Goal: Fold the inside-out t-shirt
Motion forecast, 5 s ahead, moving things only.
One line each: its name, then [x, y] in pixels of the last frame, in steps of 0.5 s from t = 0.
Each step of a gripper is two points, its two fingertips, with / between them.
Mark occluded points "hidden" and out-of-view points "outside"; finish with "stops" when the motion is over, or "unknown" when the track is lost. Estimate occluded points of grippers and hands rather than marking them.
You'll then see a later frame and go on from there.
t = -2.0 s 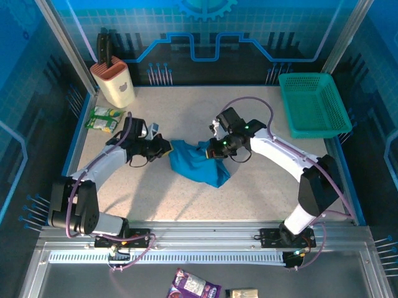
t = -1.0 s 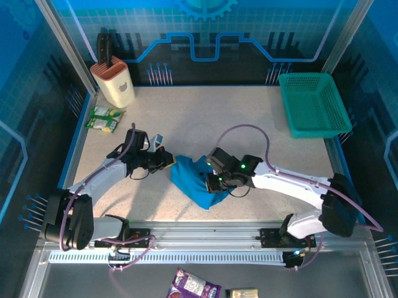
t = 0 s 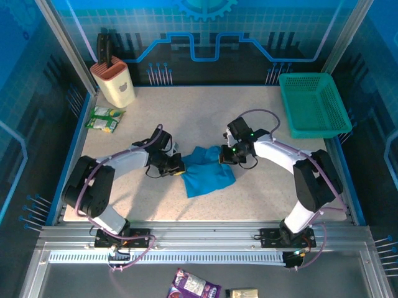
blue t-shirt: [206, 172] [206, 173] [206, 173] [208, 173] [208, 174] [209, 182] [208, 184] [205, 177] [202, 170] [200, 165] [200, 167]
robot's left gripper: [184, 171]/[184, 171] [179, 171]/[183, 170] [179, 165]/[186, 163] [183, 166]/[184, 166] [185, 169]/[185, 169] [183, 200]/[183, 200] [180, 203]/[180, 203] [171, 170]/[171, 170] [167, 143]/[171, 142] [163, 157]/[168, 156] [163, 157]/[167, 155]
robot's right gripper: [221, 162]/[222, 162] [222, 167]/[230, 167] [221, 159]/[228, 160] [224, 160]/[225, 160] [229, 182]/[229, 182] [236, 206]/[236, 206] [233, 197]/[241, 197] [225, 160]/[232, 160] [225, 152]/[233, 154] [226, 154]/[228, 154] [195, 152]/[195, 152]

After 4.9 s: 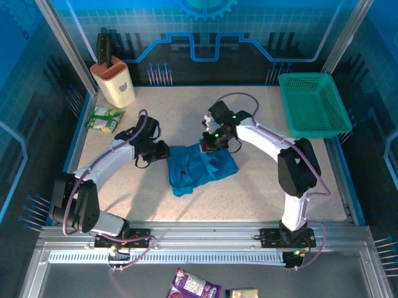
blue t-shirt: [200, 167] [200, 166] [199, 165] [207, 165] [211, 165] [211, 165] [210, 167] [209, 167] [208, 159] [207, 150] [207, 147]
robot's left gripper: [163, 156]/[167, 155] [164, 157]/[168, 156] [171, 147]/[176, 145] [180, 172]/[184, 171] [183, 175]/[188, 174] [182, 172]/[188, 170] [184, 178]/[184, 178] [185, 162]/[185, 162] [188, 142]/[188, 142] [189, 129]/[189, 129] [180, 129]/[188, 129]
robot's right gripper: [203, 151]/[203, 151] [193, 157]/[198, 157] [210, 164]/[215, 165] [224, 153]/[230, 153] [230, 185]/[240, 187] [226, 183]/[234, 185] [228, 188]/[228, 188] [231, 165]/[231, 165] [233, 143]/[233, 143] [231, 131]/[232, 131] [229, 133]/[238, 134]

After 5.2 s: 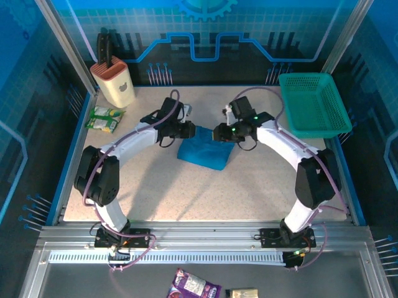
blue t-shirt: [207, 147] [206, 149] [205, 150] [205, 149] [205, 148] [205, 148] [191, 142] [169, 131] [147, 121] stops
robot's left gripper: [190, 131]/[193, 132] [188, 157]/[190, 157] [190, 131]/[194, 130] [184, 133]/[188, 132] [180, 138]/[188, 136] [181, 154]/[189, 152] [175, 139]/[176, 139] [143, 124]/[143, 124] [126, 125]/[133, 124] [112, 137]/[133, 131] [122, 146]/[142, 143]
robot's right gripper: [216, 138]/[223, 138] [217, 158]/[223, 159] [217, 135]/[222, 137] [218, 135]/[223, 137] [224, 133]/[229, 135] [227, 141]/[232, 143] [228, 142]/[233, 144] [229, 147]/[234, 149] [236, 146]/[245, 147] [254, 143]/[275, 142] [260, 146]/[281, 145]

